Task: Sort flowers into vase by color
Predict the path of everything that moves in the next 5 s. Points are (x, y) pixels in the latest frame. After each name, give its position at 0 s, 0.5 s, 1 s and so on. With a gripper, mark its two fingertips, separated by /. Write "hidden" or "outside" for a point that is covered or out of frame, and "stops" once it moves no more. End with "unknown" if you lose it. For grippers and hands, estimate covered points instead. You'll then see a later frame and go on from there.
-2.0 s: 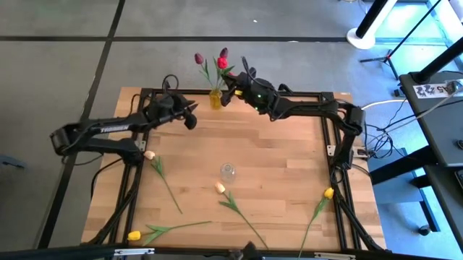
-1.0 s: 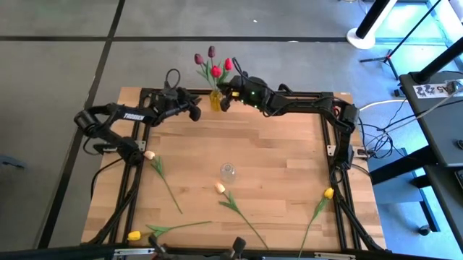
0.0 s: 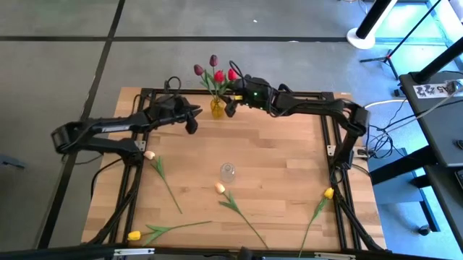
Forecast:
yellow tulip: (316, 215) (316, 215) (316, 215) (316, 215) (315, 215) (310, 212) (276, 184) (241, 151) (229, 147) (224, 157) (218, 168)
robot's left gripper: (201, 108)/(203, 110) (204, 137)/(204, 141) (199, 166)/(199, 170) (198, 171)/(198, 175) (198, 171)/(197, 175) (195, 178)/(194, 182) (193, 183)/(191, 187) (193, 183)/(192, 188) (192, 183)/(191, 187) (189, 181)/(188, 185) (186, 183)/(185, 187)
robot's right gripper: (218, 95)/(225, 86) (221, 112)/(227, 99) (255, 160)/(264, 151) (297, 205)/(310, 202) (314, 208)/(328, 207) (314, 204)/(319, 203) (269, 177)/(269, 177) (238, 143)/(239, 143) (227, 141)/(228, 140) (229, 147)/(231, 144) (233, 161)/(239, 146)

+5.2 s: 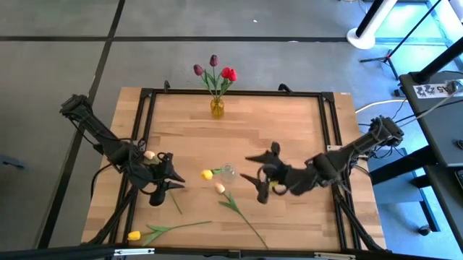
peach tulip: (239, 212) (239, 212) (239, 212) (236, 209) (229, 203) (239, 184) (230, 168) (225, 160) (225, 166) (230, 169) (243, 168)
robot's left gripper: (185, 183)/(184, 187) (188, 169)/(188, 174) (188, 168)/(189, 172) (188, 167)/(189, 171) (188, 166)/(189, 170) (192, 169)/(193, 172) (192, 169)/(193, 173) (187, 182)/(188, 186) (173, 176)/(174, 179) (162, 167)/(169, 170) (155, 167)/(163, 168)
robot's right gripper: (240, 173)/(245, 158) (242, 208)/(247, 197) (229, 205)/(235, 195) (225, 198)/(228, 191) (215, 197)/(215, 196) (234, 179)/(234, 179) (223, 146)/(223, 146) (220, 149)/(220, 149) (217, 161)/(219, 151) (226, 165)/(233, 144) (241, 166)/(251, 147)

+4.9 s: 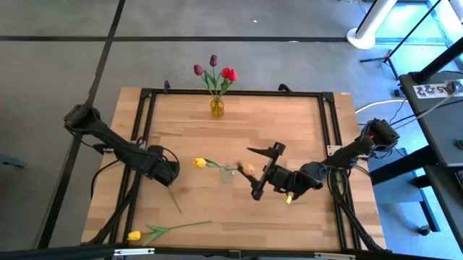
peach tulip: (239, 170) (247, 165) stops
peach tulip: (163, 178) (163, 176) (168, 167) (174, 162) (181, 181) (196, 199) (212, 187) (229, 158) (236, 152) (238, 155) (239, 158)
robot's left gripper: (156, 167)/(164, 168) (156, 165)/(164, 164) (166, 157)/(169, 157) (185, 147)/(185, 147) (177, 169)/(177, 169) (201, 222)/(201, 222) (221, 187)/(221, 188) (235, 152)/(235, 152) (240, 146)/(240, 146) (241, 144)/(242, 149) (225, 139)/(225, 148)
robot's right gripper: (237, 167)/(246, 148) (255, 165)/(265, 147) (254, 163)/(266, 145) (260, 160)/(270, 141) (258, 171)/(265, 150) (257, 172)/(263, 151) (271, 184)/(276, 161) (274, 183)/(280, 161) stops

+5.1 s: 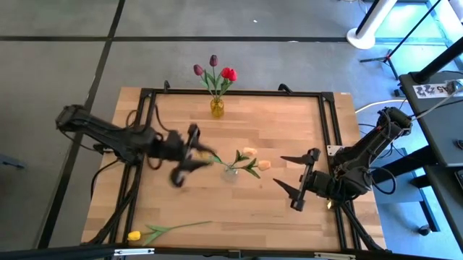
yellow tulip: (165, 230) (165, 230) (165, 230) (165, 230) (165, 229) (176, 220) (223, 203) (246, 212) (248, 215) (248, 208) (248, 208)
robot's left gripper: (217, 151)/(215, 160) (185, 229)/(178, 238) (182, 236)/(182, 242) (167, 229)/(168, 235) (156, 231)/(158, 238) (166, 222)/(166, 222) (215, 197)/(215, 197) (245, 207)/(245, 207) (245, 211)/(245, 211) (248, 202)/(248, 202) (247, 205)/(246, 206)
robot's right gripper: (274, 179)/(281, 158) (273, 177)/(282, 156) (275, 169)/(285, 151) (277, 166)/(288, 147) (277, 165)/(288, 147) (283, 153)/(298, 137) (286, 155)/(300, 138) (274, 183)/(280, 164) (257, 216)/(259, 203) (245, 216)/(250, 212) (246, 214)/(247, 213)

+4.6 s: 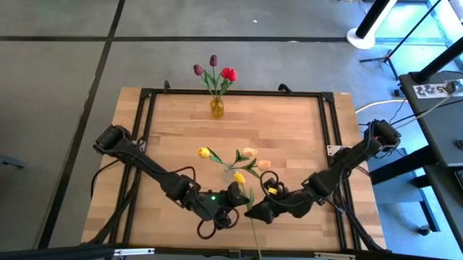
peach tulip: (249, 168) (249, 168) (249, 168) (248, 165) (247, 164) (245, 164) (245, 162) stops
yellow tulip: (249, 207) (247, 208) (242, 207) (241, 192) (238, 177) (233, 166) (231, 173) stops
robot's left gripper: (248, 201)/(248, 201) (247, 205)/(246, 206) (222, 222)/(220, 229) (198, 222)/(197, 228) (210, 216)/(209, 220) (210, 210)/(210, 212) (205, 185)/(205, 186) (204, 184)/(204, 186) (202, 184)/(202, 185) (199, 161)/(199, 162) (187, 152)/(187, 153)
robot's right gripper: (244, 214)/(248, 210) (247, 214)/(247, 213) (243, 210)/(243, 210) (236, 202)/(236, 202) (232, 171)/(232, 171) (230, 164)/(230, 164) (227, 166)/(235, 155) (228, 171)/(238, 156) (231, 177)/(238, 161) (245, 172)/(245, 152) (258, 137)/(261, 122)

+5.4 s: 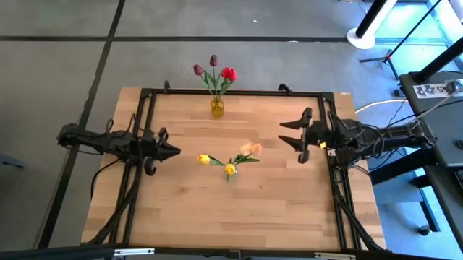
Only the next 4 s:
robot's right gripper: (277, 136)/(279, 124) (283, 132)/(284, 122) (293, 125)/(294, 115) (300, 119)/(302, 110) (294, 139)/(294, 135) (291, 143)/(291, 143) stops

